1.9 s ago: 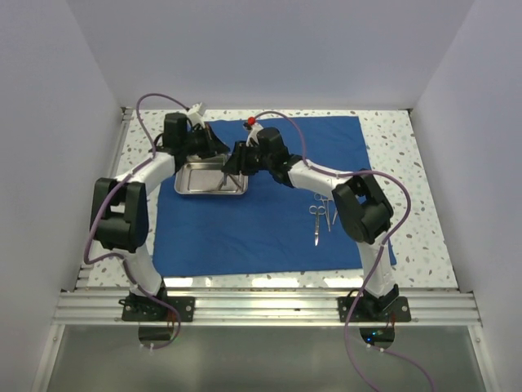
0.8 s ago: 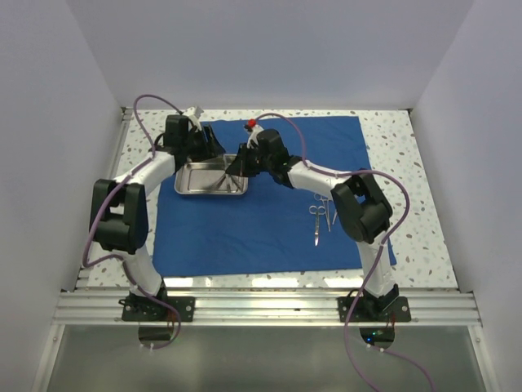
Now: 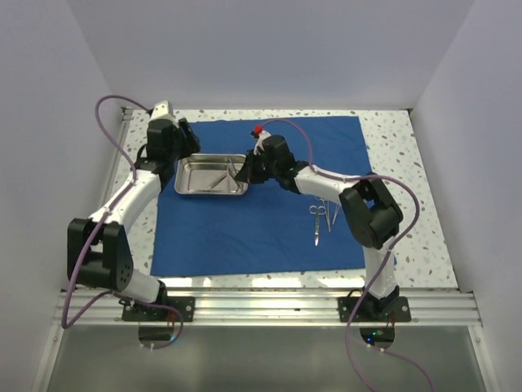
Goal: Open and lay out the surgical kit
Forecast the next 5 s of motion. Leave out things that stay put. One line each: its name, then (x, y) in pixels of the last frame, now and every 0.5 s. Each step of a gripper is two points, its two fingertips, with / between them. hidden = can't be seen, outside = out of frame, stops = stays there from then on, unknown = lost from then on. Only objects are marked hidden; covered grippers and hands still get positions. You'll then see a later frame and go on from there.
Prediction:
flat steel scalpel handle: (233, 171) (241, 164) (273, 173) (294, 207) (286, 222) stops
flat steel scalpel handle: (189, 176) (189, 176) (189, 176) (189, 171) (189, 171) (189, 171) (212, 172) (226, 172) (226, 173) (223, 173) (220, 168)
robot's left gripper: (182, 145)/(197, 139) (198, 158)/(210, 154) (209, 163)/(209, 163) (203, 159)/(203, 159) (200, 160)/(200, 160) (198, 162)/(198, 162) (213, 150)/(213, 150) (227, 159)/(229, 158) (223, 164)/(227, 164) (225, 163)/(225, 163) (219, 148)/(219, 148)
robot's right gripper: (237, 178)/(238, 177) (243, 171)/(244, 171) (274, 179)/(275, 179) (296, 214)/(297, 214) (283, 228)/(287, 229) (273, 225)/(295, 226) (282, 214)/(305, 213) (286, 212)/(310, 210) stops

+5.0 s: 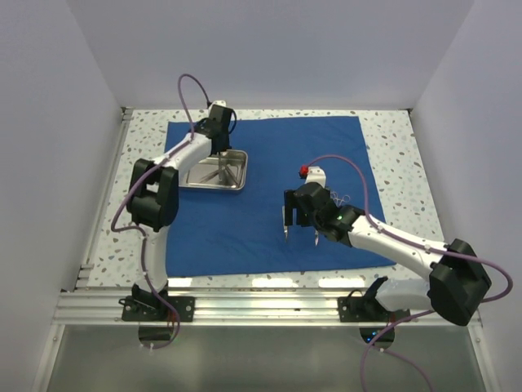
flat steel scalpel handle: (220, 167) (219, 159) (257, 209) (283, 229) (283, 222) stops
robot's left gripper: (219, 147)/(219, 147) (222, 136)/(222, 136) (260, 181)/(260, 181) (290, 211)/(290, 211) (291, 206)/(291, 206) (272, 197)/(291, 199) (247, 177)/(269, 179) (213, 153)/(233, 155) (215, 169)/(231, 172) (231, 174)/(231, 174) (223, 170)/(223, 170)
robot's right gripper: (286, 213)/(311, 210) (287, 208)/(312, 206) (293, 201)/(319, 199) (314, 206)/(341, 205) (316, 209)/(343, 208) (314, 211)/(341, 209) (308, 211)/(335, 208) (302, 211)/(329, 207) stops

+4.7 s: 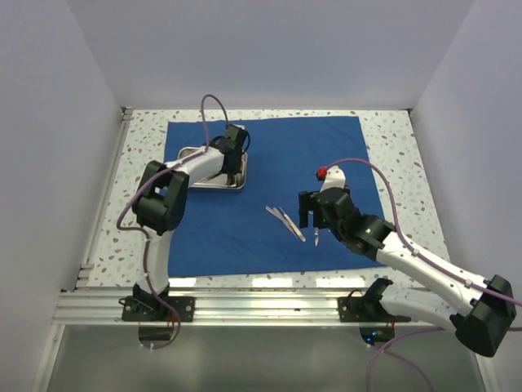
steel tweezers: (213, 175) (211, 173) (209, 170) (213, 166) (216, 163) (215, 166) (214, 168) (214, 170) (220, 168) stops
robot's left gripper: (230, 172)/(230, 172) (212, 160)/(212, 160) (210, 154)/(213, 154) (208, 159)/(214, 157) (212, 155)/(217, 154) (220, 160)/(224, 159) (215, 157)/(222, 156) (224, 160)/(232, 162) (224, 162)/(232, 164) (210, 163)/(226, 162) (208, 165)/(225, 162)

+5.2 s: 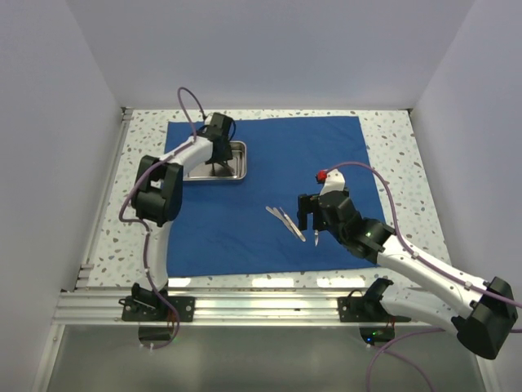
stainless steel tray: (210, 161) (212, 158) (212, 158) (212, 158) (212, 158) (212, 158) (212, 158) (212, 158) (212, 158) (211, 157) (206, 138)
steel tweezers: (222, 166) (220, 163) (216, 149) (228, 191) (251, 228) (261, 225) stops
thin steel forceps: (241, 163) (241, 162) (241, 162) (241, 162) (241, 162) (241, 162) (241, 162) (241, 162) (241, 162) (239, 161) (234, 142)
robot's left gripper: (213, 161)/(225, 159) (219, 158)/(219, 158) (215, 138)/(215, 138) (223, 178)/(223, 178) (250, 220)/(250, 220) (251, 220)/(271, 216) (198, 155)/(226, 149) (187, 149)/(211, 149) (204, 166)/(223, 170) (215, 174)/(228, 177) (202, 144)/(217, 143)

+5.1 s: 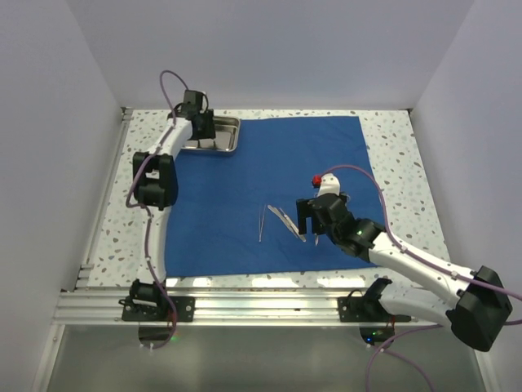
stainless steel tray: (205, 133) (205, 144) (205, 158) (205, 158) (205, 158) (205, 158) (205, 158) (205, 158) (206, 158) (208, 157) (211, 157)
thin steel forceps: (232, 136) (232, 147) (232, 161) stops
robot's left gripper: (200, 139)/(214, 138) (201, 158)/(215, 157) (192, 166)/(213, 165) (204, 126)/(224, 123) (206, 103)/(226, 99) (208, 132)/(226, 129) (218, 152)/(234, 150) (218, 164)/(233, 162) (223, 165)/(237, 163) (226, 163)/(240, 162) (226, 158)/(240, 157)
robot's right gripper: (300, 219)/(327, 213) (299, 220)/(327, 214) (290, 196)/(319, 192) (262, 132)/(287, 130) (276, 118)/(301, 121) (292, 123)/(320, 129) (302, 140)/(330, 144) (310, 138)/(338, 144) (309, 140)/(336, 146) (307, 142)/(333, 148) (305, 134)/(332, 140)

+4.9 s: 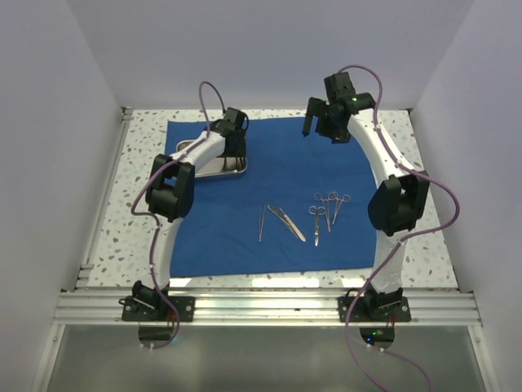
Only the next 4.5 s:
thin steel forceps: (236, 160) (232, 160) (225, 160) (227, 157) (231, 150) (234, 171) (238, 197) (257, 169) (265, 165) (264, 167)
robot's left gripper: (227, 158)/(240, 158) (221, 159)/(231, 159) (224, 161)/(225, 161) (227, 159)/(228, 159) (232, 140)/(233, 140) (238, 164)/(239, 164) (242, 196)/(242, 195) (259, 167)/(259, 166) (269, 163)/(269, 162) (268, 164)/(269, 163)
robot's right gripper: (306, 135)/(333, 141) (304, 133)/(330, 139) (304, 132)/(330, 138) (303, 131)/(329, 137) (297, 125)/(322, 133) (298, 134)/(323, 141) (290, 123)/(312, 132) (276, 143)/(287, 147) (273, 152)/(278, 155) (269, 153)/(275, 154)

